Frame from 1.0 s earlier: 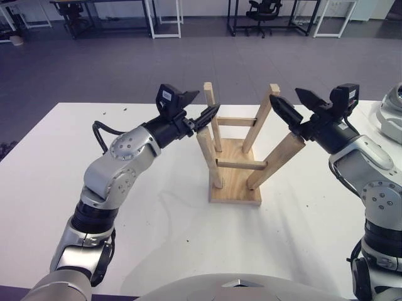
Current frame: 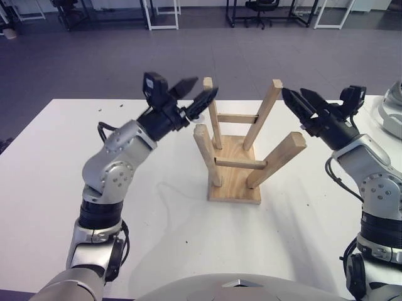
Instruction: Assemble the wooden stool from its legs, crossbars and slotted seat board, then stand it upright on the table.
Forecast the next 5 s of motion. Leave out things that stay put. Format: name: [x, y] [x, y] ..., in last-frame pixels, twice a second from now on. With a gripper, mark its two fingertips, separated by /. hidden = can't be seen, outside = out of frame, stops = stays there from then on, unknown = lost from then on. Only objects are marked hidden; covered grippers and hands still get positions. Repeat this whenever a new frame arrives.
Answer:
wooden stool: [239, 150] [230, 160] [221, 162] [219, 161] [219, 159] [224, 169] [224, 169] [222, 170] [225, 185] [225, 193] [222, 183]
left gripper: [198, 78]/[218, 88] [146, 125]/[161, 141] [160, 175]/[168, 191] [164, 173]/[173, 187] [158, 180]/[169, 196] [158, 170]/[168, 190] [178, 184]/[180, 208] [181, 188]/[183, 200] [168, 181]/[170, 183] [155, 158]/[155, 150] [109, 126]/[122, 121]
right gripper: [300, 88]/[282, 88] [319, 91]/[297, 98] [297, 130]/[281, 143] [271, 174]/[259, 193] [278, 179]/[264, 201] [294, 170]/[282, 194] [272, 188]/[264, 217] [266, 191]/[260, 204] [282, 184]/[278, 187] [295, 166]/[297, 157] [308, 143]/[301, 138]

